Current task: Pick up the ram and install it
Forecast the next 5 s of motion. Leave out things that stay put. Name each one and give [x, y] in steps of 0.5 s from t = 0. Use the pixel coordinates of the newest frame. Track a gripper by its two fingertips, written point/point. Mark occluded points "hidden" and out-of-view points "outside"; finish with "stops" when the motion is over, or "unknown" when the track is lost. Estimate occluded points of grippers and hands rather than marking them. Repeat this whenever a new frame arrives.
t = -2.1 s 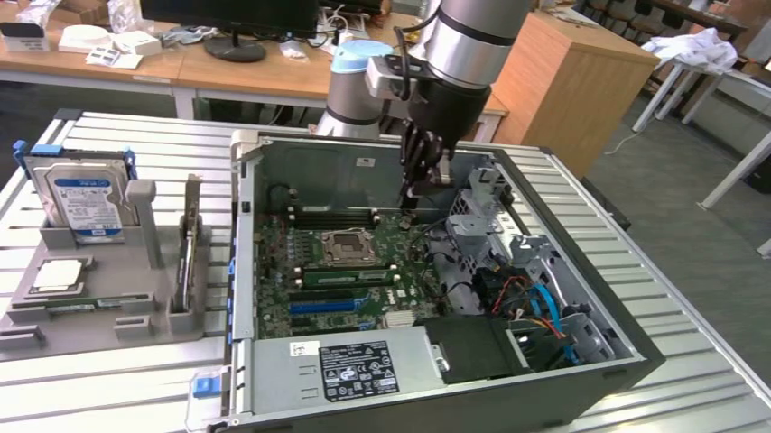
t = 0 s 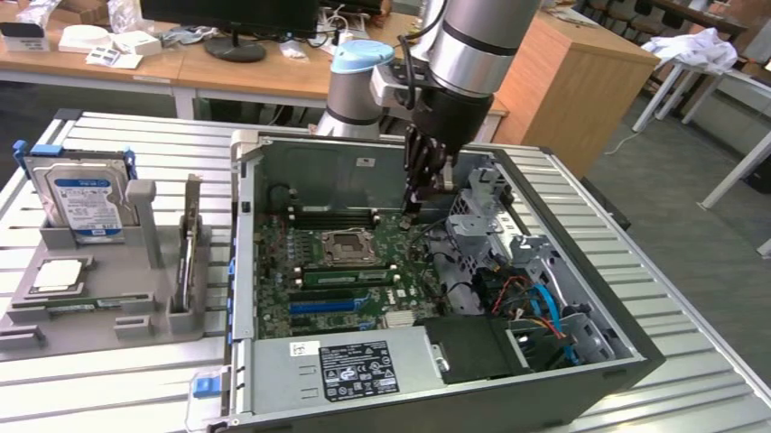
gripper: [409, 210]/[409, 210] [408, 213]/[408, 213] [407, 215]/[407, 216] [406, 217]/[406, 218] [405, 219]/[406, 220] [405, 221]/[405, 222] [404, 223]/[404, 224] [403, 227]/[403, 227] [402, 231]/[402, 231] [400, 235]/[400, 235] [399, 239]/[399, 239]

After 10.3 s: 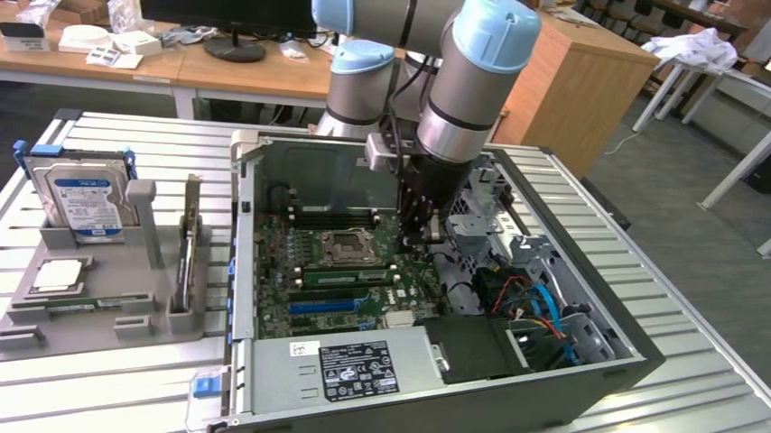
gripper: [401, 251]/[401, 252] [401, 253]/[401, 254] [400, 256]/[400, 256] [400, 257]/[400, 257] [400, 257]/[400, 257] [399, 259]/[399, 260] [398, 262]/[398, 262] [397, 264]/[397, 265] stops

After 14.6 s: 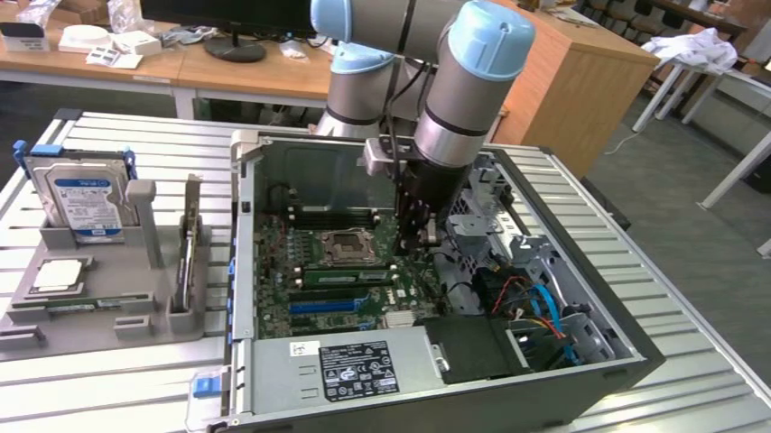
gripper: [399, 254]/[399, 254] [398, 254]/[398, 254] [387, 254]/[387, 255] [375, 255]/[375, 255] [363, 255]/[363, 255] [352, 255]/[352, 256] [342, 256]/[342, 256] [335, 256]/[335, 256] stops

